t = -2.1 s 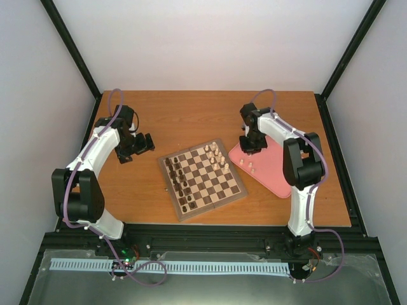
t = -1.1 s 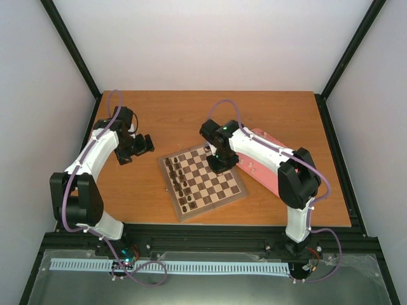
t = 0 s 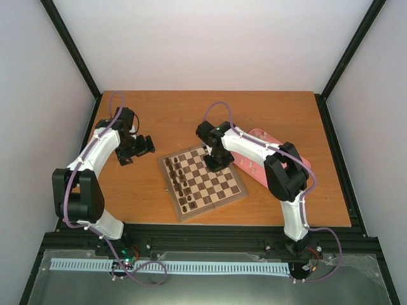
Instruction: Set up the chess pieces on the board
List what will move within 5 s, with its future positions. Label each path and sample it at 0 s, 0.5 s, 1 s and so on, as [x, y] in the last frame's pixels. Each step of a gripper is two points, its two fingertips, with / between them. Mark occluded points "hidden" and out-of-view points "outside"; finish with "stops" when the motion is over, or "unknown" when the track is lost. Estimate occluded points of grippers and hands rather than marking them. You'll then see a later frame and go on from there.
robot's right gripper: [217, 170]/[218, 170] [218, 172]/[220, 171] [216, 172]/[221, 170] [212, 164]/[220, 161] [240, 147]/[249, 145] [240, 160]/[248, 158] [238, 162]/[245, 161] [241, 163]/[243, 163] [240, 151]/[242, 151] [214, 165]/[216, 165] [222, 180]/[224, 179]

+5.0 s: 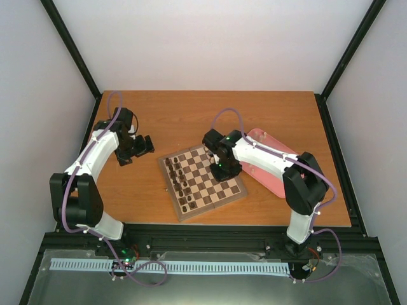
robot's right gripper: [222, 180]/[224, 179] [222, 179]/[224, 178] [222, 179]/[224, 178] [221, 179]/[223, 178] [218, 181]/[224, 179] [222, 167]/[233, 163] [248, 160]/[259, 159] [246, 164]/[254, 163] [249, 165]/[252, 165] [247, 159]/[250, 159] [230, 181]/[233, 180]

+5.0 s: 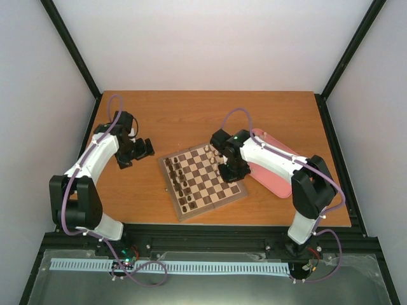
robot's right gripper: [230, 181]/[233, 181] [227, 183]/[230, 182] [224, 182]/[226, 181] [223, 185]/[226, 184] [221, 186]/[227, 184] [225, 174]/[236, 170] [249, 169]/[260, 168] [249, 172]/[257, 171] [251, 172]/[254, 172] [249, 165]/[252, 165] [237, 188]/[240, 187]

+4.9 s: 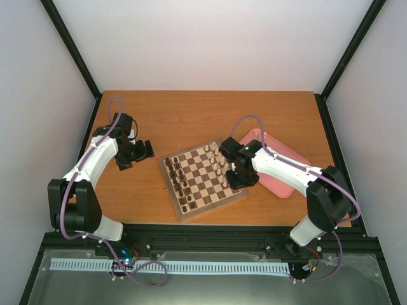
robot's right gripper: [237, 186]/[240, 186] [231, 191]/[233, 190] [227, 191]/[230, 190] [227, 192]/[229, 191] [225, 193]/[230, 191] [223, 186]/[234, 182] [239, 151]/[255, 150] [249, 138]/[264, 139] [252, 126]/[264, 128] [251, 129]/[261, 129] [252, 134]/[261, 134]

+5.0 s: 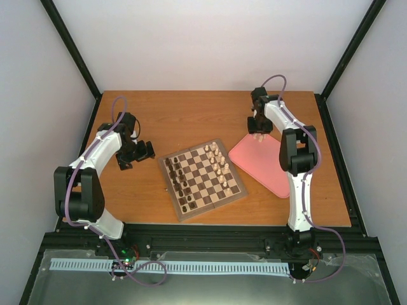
white bishop: [256, 135] [256, 135] [256, 135] [254, 133] hidden hidden hidden hidden hidden [228, 175] [228, 175]
robot's right gripper: [252, 134]/[261, 134] [253, 133]/[260, 133] [254, 135]/[258, 135] [254, 133]/[256, 133] [243, 127]/[246, 127] [236, 162]/[239, 161] [232, 174]/[235, 174] [230, 174]/[232, 173] [228, 173]/[231, 173] stops

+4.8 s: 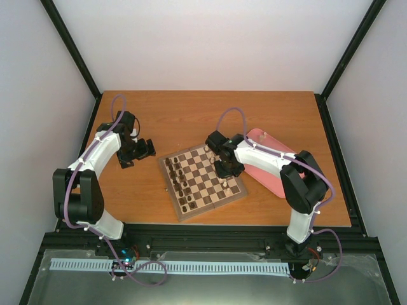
robot's right gripper: [226, 174]/[229, 173] [225, 175]/[231, 173] [224, 173]/[233, 170] [238, 147]/[250, 146] [255, 142]/[267, 143] [252, 136]/[263, 137] [254, 137]/[265, 137] [257, 139]/[265, 140] [259, 139]/[262, 140] [249, 145]/[252, 145] [235, 176]/[238, 175]

